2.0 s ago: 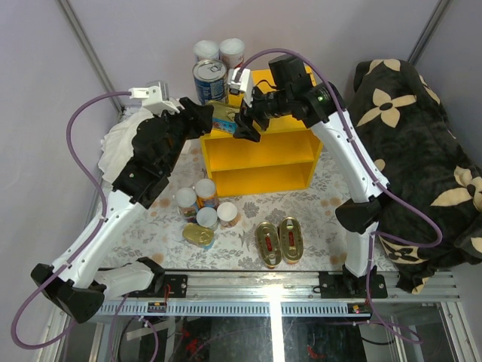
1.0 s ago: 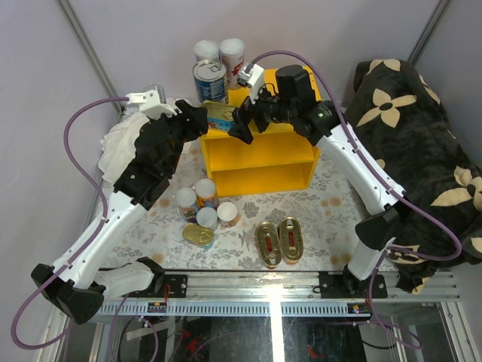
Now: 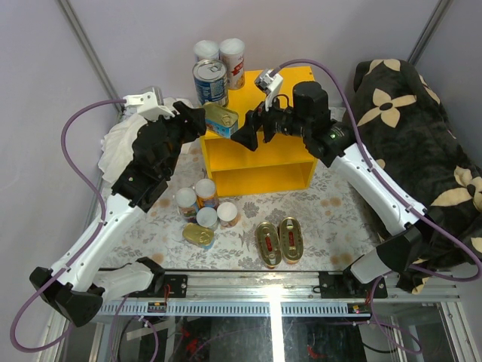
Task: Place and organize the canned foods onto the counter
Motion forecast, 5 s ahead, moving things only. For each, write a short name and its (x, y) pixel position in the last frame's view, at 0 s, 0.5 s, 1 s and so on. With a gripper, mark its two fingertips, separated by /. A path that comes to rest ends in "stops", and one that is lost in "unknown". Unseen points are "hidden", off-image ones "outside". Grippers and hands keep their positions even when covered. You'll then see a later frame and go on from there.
robot's left gripper: (186, 114)/(201, 109) (186, 113)/(202, 108) (181, 116)/(208, 108) (176, 117)/(204, 109) (163, 127)/(191, 120) (168, 167)/(195, 164) (171, 174)/(198, 172) (171, 176)/(198, 173) (173, 178)/(199, 175) (174, 184)/(200, 180) (174, 185)/(199, 180)
robot's right gripper: (231, 137)/(246, 119) (228, 132)/(242, 118) (231, 121)/(245, 111) (225, 125)/(237, 115) (241, 136)/(265, 120) (248, 191)/(262, 169) (224, 225)/(236, 206) (202, 212)/(216, 193) (197, 207)/(214, 190) (197, 204)/(208, 194) (188, 211)/(207, 194)

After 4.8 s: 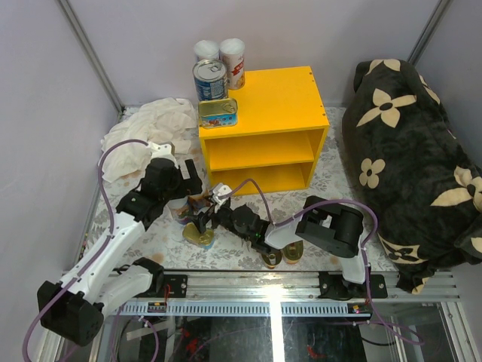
rectangular blue tin with gold lid: (218, 113) (218, 113) (218, 113) (217, 110) (217, 108) (217, 106) (217, 106) (217, 106) (217, 106) (219, 104) (221, 101)
tall orange can with white lid: (200, 195) (197, 195) (195, 193) (195, 192) (195, 191) (197, 189) (204, 183) (235, 138) (267, 94) (279, 74) (273, 75)
tall blue and orange can with white lid: (180, 207) (179, 207) (176, 202) (173, 201) (171, 200) stops
large blue can with silver lid: (211, 82) (211, 82) (211, 82) (211, 79) (212, 77) (212, 75) (212, 75) (212, 75) (212, 75) (214, 73) (216, 71)
tall white and red can: (233, 64) (233, 64) (233, 64) (234, 62) (235, 59) (236, 58) (236, 58) (236, 58) (236, 58) (238, 56) (241, 54)
tall white-lidded can: (209, 66) (209, 66) (209, 66) (210, 63) (212, 60) (212, 59) (212, 59) (212, 59) (212, 59) (215, 57) (218, 54)
robot's left gripper: (175, 186)/(200, 181) (170, 185)/(195, 179) (166, 185)/(191, 179) (163, 185)/(188, 179) (157, 186)/(183, 178) (153, 170)/(178, 160) (144, 145)/(171, 135) (156, 145)/(183, 141) (191, 144)/(213, 149) (207, 146)/(234, 151) (200, 147)/(226, 148)
robot's right gripper: (188, 214)/(205, 196) (188, 204)/(206, 188) (185, 198)/(204, 182) (182, 197)/(201, 181) (180, 191)/(200, 176) (186, 189)/(201, 177) (191, 184)/(206, 169) (207, 138)/(228, 119) (260, 73)/(287, 61) (265, 70)/(288, 63) (259, 72)/(281, 65)

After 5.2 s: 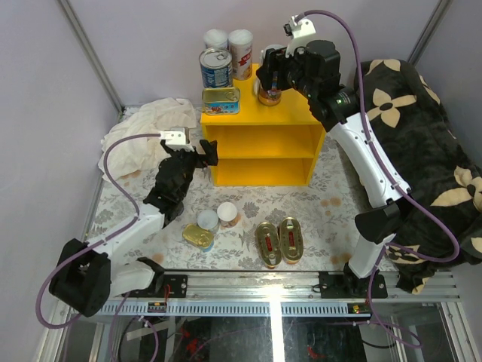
rectangular blue tin with gold lid: (221, 101) (221, 101) (220, 101) (218, 102) (217, 106) (218, 110) (223, 115) (227, 119) (229, 122) stops
tall orange can with white lid: (271, 75) (270, 75) (269, 76) (268, 78) (268, 83) (270, 88) (276, 94) (281, 98) (283, 98) (284, 95) (280, 95)
yellow shelf unit: (264, 124) (264, 124) (264, 125) (262, 127) (262, 131) (264, 135) (269, 140) (273, 145) (275, 148) stops
large blue can with silver lid: (216, 71) (216, 71) (216, 71) (214, 72) (214, 75) (217, 78) (222, 83) (227, 86) (230, 88) stops
tall white and red can: (241, 54) (241, 54) (241, 54) (240, 56) (241, 59) (244, 63) (250, 68) (256, 72) (260, 75) stops
tall white-lidded can: (218, 54) (218, 54) (218, 54) (217, 55) (218, 58) (221, 61) (226, 65) (232, 69) (236, 70) stops
robot's left gripper: (191, 140)/(216, 140) (208, 132)/(223, 133) (209, 132)/(216, 134) (209, 134)/(215, 135) (208, 137)/(215, 139) (211, 141)/(217, 144) (215, 147)/(222, 149) (219, 150)/(225, 153) (220, 151)/(226, 155) (218, 156)/(239, 166) (208, 161)/(232, 168)
robot's right gripper: (257, 71)/(279, 65) (254, 74)/(280, 66) (263, 90)/(291, 80) (268, 107)/(293, 95) (272, 120)/(296, 106) (270, 116)/(289, 103) (268, 120)/(290, 102) (272, 121)/(293, 100) (276, 115)/(294, 94) (277, 109)/(291, 95) (274, 108)/(288, 95)

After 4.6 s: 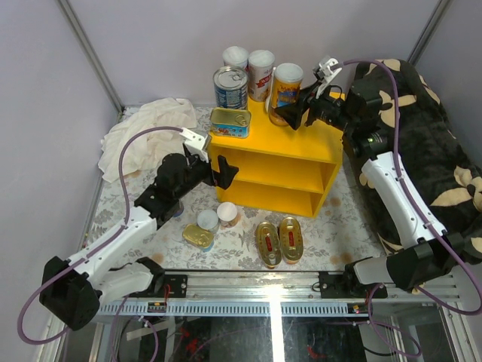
tall orange can with white lid: (285, 94) (278, 95) (271, 96) (269, 97) (268, 96) (264, 92) stops
robot's left gripper: (216, 158)/(239, 168) (205, 163)/(230, 168) (197, 165)/(223, 169) (193, 167)/(219, 170) (190, 169)/(217, 172) (178, 168)/(205, 168) (173, 173)/(199, 171) (173, 174)/(199, 172) (153, 189)/(180, 180) (155, 198)/(180, 191) (163, 199)/(181, 195)
robot's right gripper: (276, 109)/(290, 95) (272, 108)/(286, 95) (262, 111)/(277, 97) (260, 120)/(282, 101) (267, 121)/(282, 108) (266, 117)/(275, 109) (261, 118)/(281, 101) (262, 98)/(285, 82) (282, 120)/(308, 107) (283, 122)/(310, 113) (285, 127)/(311, 117)

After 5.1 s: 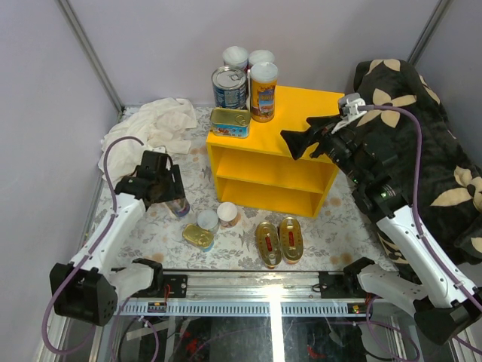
tall blue and orange can with white lid: (174, 199) (195, 182) (219, 211) (226, 206) (230, 208) (234, 211) (245, 205) (262, 168) (302, 104) (329, 73) (313, 80)
robot's left gripper: (164, 197)/(182, 193) (189, 174)/(207, 177) (211, 201)/(226, 210) (218, 194)/(231, 207) (221, 195)/(234, 209) (213, 175)/(233, 197) (179, 156)/(209, 167) (157, 170)/(189, 169) (152, 166)/(181, 162) (164, 161)/(191, 159) (169, 159)/(196, 160)
robot's right gripper: (282, 131)/(307, 118) (254, 188)/(257, 161) (239, 213)/(238, 185) (225, 224)/(224, 194) (219, 223)/(218, 201) (225, 229)/(226, 208) (241, 231)/(241, 208) (241, 190)/(250, 166) (272, 112)/(297, 95) (316, 69)/(339, 66) (292, 82)/(310, 75)

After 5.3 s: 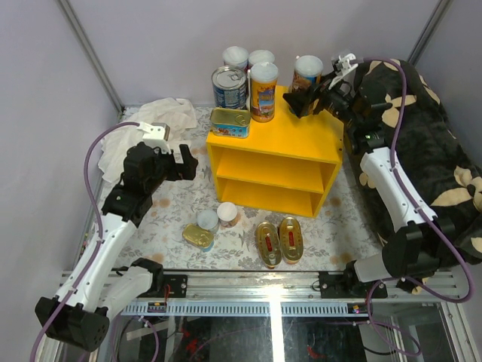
tall blue and orange can with white lid: (305, 85) (305, 90) (304, 89) (300, 85) (293, 83) (290, 80) stops
robot's left gripper: (170, 158)/(196, 160) (171, 158)/(198, 160) (171, 159)/(198, 161) (171, 161)/(198, 164) (171, 162)/(198, 165) (172, 162)/(198, 165) (171, 162)/(198, 165) (171, 162)/(198, 165) (170, 161)/(197, 164) (172, 161)/(198, 164) (175, 168)/(200, 169)
robot's right gripper: (284, 94)/(304, 80) (294, 102)/(316, 84) (302, 97)/(321, 84) (299, 93)/(312, 82) (297, 91)/(305, 82) (295, 89)/(302, 81) (294, 86)/(300, 79) (292, 86)/(299, 79) (287, 91)/(298, 81) (289, 95)/(311, 83) (317, 112)/(345, 99)

